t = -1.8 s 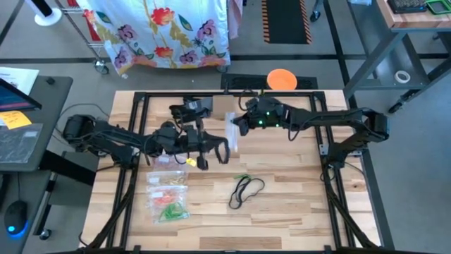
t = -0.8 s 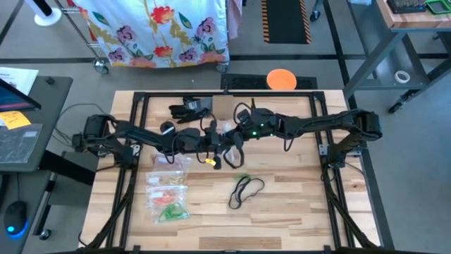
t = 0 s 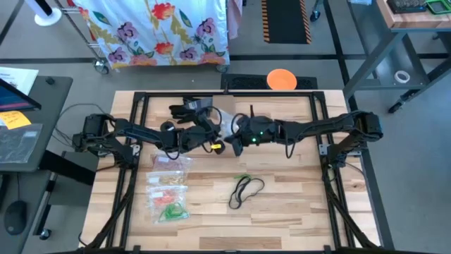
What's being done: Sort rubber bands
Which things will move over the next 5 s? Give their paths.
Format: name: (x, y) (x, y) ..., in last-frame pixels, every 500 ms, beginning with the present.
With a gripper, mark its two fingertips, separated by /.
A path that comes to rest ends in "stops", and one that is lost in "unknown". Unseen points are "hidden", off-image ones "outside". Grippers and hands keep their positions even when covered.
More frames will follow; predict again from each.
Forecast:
clear plastic zip bag: (225, 128) (218, 127) (221, 131) (224, 135) (229, 137) (229, 129) (229, 131) (227, 135) (225, 136) (228, 137) (230, 134)
black rubber band: (222, 138) (225, 144) (225, 148) (225, 153) (225, 152) (224, 146) (226, 151) (229, 157) (230, 156) (227, 151) (226, 149)
robot's left gripper: (224, 125)/(224, 125) (226, 136)/(226, 136) (225, 145)/(225, 145) (232, 148)/(232, 148) (231, 141)/(231, 141) (228, 136)/(228, 136) (229, 147)/(229, 147) (232, 154)/(232, 154) (233, 157)/(233, 157) (230, 147)/(230, 147) (226, 141)/(226, 141)
robot's right gripper: (223, 140)/(223, 140) (228, 132)/(228, 132) (225, 124)/(225, 124) (223, 132)/(223, 132) (222, 137)/(222, 137) (222, 138)/(222, 138) (224, 133)/(224, 133) (224, 132)/(224, 132) (223, 132)/(224, 132) stops

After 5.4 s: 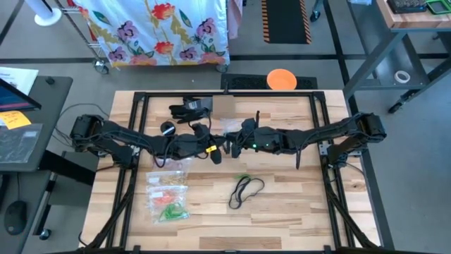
clear plastic zip bag: (230, 132) (230, 140) (223, 135) (225, 135) (227, 129) (226, 131) (228, 145) (230, 155) (227, 148) stops
black rubber band: (226, 147) (228, 150) (227, 155) (226, 150) (225, 145) (221, 156) (215, 167) (215, 179) (221, 200) (222, 203) (218, 207)
robot's left gripper: (227, 137)/(227, 137) (229, 143)/(229, 143) (229, 147)/(229, 147) (228, 143)/(228, 143) (225, 134)/(225, 134) (226, 150)/(226, 150) (215, 157)/(215, 157) (215, 171)/(215, 171) (222, 187)/(222, 189) (221, 178)/(222, 192) (220, 168)/(223, 180)
robot's right gripper: (224, 135)/(224, 135) (224, 135)/(224, 135) (224, 131)/(224, 131) (224, 131)/(224, 131) (224, 134)/(224, 134) (225, 132)/(225, 132) (228, 135)/(228, 135) (226, 146)/(226, 146) (226, 138)/(226, 138) (226, 133)/(226, 133) (225, 133)/(225, 133)

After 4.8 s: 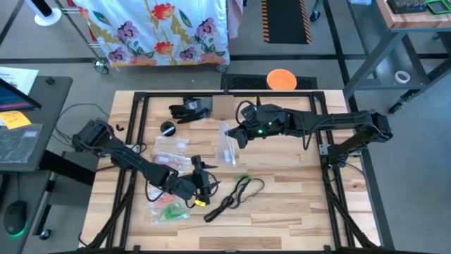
clear plastic zip bag: (227, 145) (224, 148) (223, 148) (223, 146) (222, 144) (222, 145) (221, 146) (220, 147) (218, 149) (217, 151) (216, 154)
robot's left gripper: (218, 169)/(220, 182) (221, 167)/(226, 176) (228, 171)/(232, 177) (220, 163)/(224, 170) (218, 154)/(223, 160) (217, 151)/(223, 158) (219, 157)/(224, 164) (217, 154)/(223, 160) (218, 160)/(218, 160) (217, 166)/(217, 166) (217, 168)/(217, 168)
robot's right gripper: (225, 133)/(225, 133) (224, 133)/(224, 133) (222, 137)/(222, 137) (224, 135)/(224, 135) (223, 133)/(223, 133) (222, 135)/(222, 135) (222, 131)/(222, 131) (221, 136)/(221, 136) (221, 138)/(222, 138) (223, 142)/(225, 136) (225, 144)/(229, 131)

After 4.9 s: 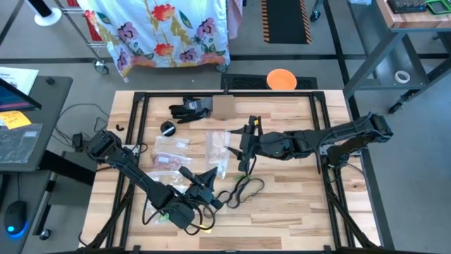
clear plastic zip bag: (217, 153) (214, 157) (211, 161) (209, 164) (219, 172) (223, 179) (229, 173) (235, 163) stops
black rubber band: (217, 204) (217, 204) (217, 204) (217, 204) (217, 204) (217, 204) (217, 204) (217, 204) (217, 204) (219, 202) (222, 195)
robot's left gripper: (217, 168)/(217, 168) (217, 168)/(217, 168) (216, 169)/(216, 169) (211, 169)/(211, 169) (220, 176)/(220, 176) (219, 176)/(219, 176) (217, 172)/(220, 180) (213, 180)/(218, 193) (217, 193)/(220, 204) (218, 200)/(219, 201) (220, 187)/(220, 187)
robot's right gripper: (224, 146)/(227, 133) (225, 144)/(228, 131) (217, 148)/(218, 142) (222, 160)/(222, 160) (229, 171)/(229, 171) (234, 185)/(234, 185) (239, 171)/(239, 171) (247, 161)/(247, 161) stops

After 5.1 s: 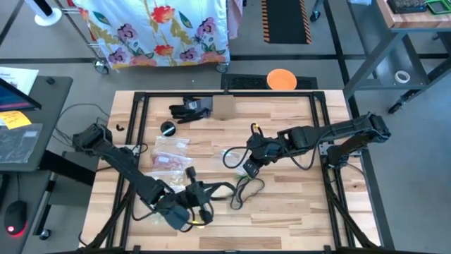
clear plastic zip bag: (236, 160) (236, 160) (236, 161) (235, 159) (233, 159) (234, 157) (233, 152) (231, 151) (230, 151) (229, 154) (230, 161)
black rubber band: (223, 191) (233, 171) (237, 166) (237, 163) (233, 161) (233, 159) (232, 159) (229, 160) (225, 162) (220, 166) (214, 174)
robot's left gripper: (221, 183)/(221, 183) (236, 168)/(236, 168) (246, 157)/(246, 157) (243, 159)/(243, 159) (239, 157)/(239, 157) (236, 155)/(236, 155) (235, 153)/(235, 153) (232, 153)/(232, 153) (227, 152)/(227, 152) stops
robot's right gripper: (246, 162)/(246, 162) (245, 162)/(245, 162) (244, 159)/(244, 159) (243, 158)/(243, 158) (244, 158)/(244, 158) (241, 159)/(241, 159) (239, 164)/(239, 164) (238, 172)/(238, 172) (234, 171)/(234, 171) (233, 170)/(233, 170) (238, 174)/(238, 174)

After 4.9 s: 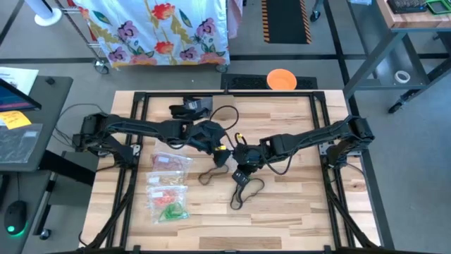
clear plastic zip bag: (230, 160) (233, 165) (233, 168) (235, 170) (237, 174) (236, 174) (234, 170) (231, 168) (229, 167) (227, 165) (225, 163)
black rubber band: (214, 174) (214, 174) (214, 174) (214, 174) (215, 173) (216, 173) (224, 175) (230, 175) (229, 164) stops
robot's left gripper: (229, 152)/(231, 153) (201, 170)/(202, 172) (200, 182)/(201, 188) (206, 173)/(211, 184) (204, 172)/(209, 179) (206, 175)/(206, 175) (218, 178)/(218, 178) (221, 176)/(221, 176) (223, 166)/(223, 166) (223, 165)/(223, 165) (220, 167)/(220, 167)
robot's right gripper: (236, 172)/(236, 172) (239, 175)/(239, 175) (239, 179)/(239, 179) (240, 179)/(240, 179) (242, 182)/(242, 182) (242, 182)/(242, 182) (242, 182)/(242, 182) (237, 179)/(237, 179) (235, 178)/(235, 178) (235, 177)/(235, 177) (233, 175)/(233, 175)

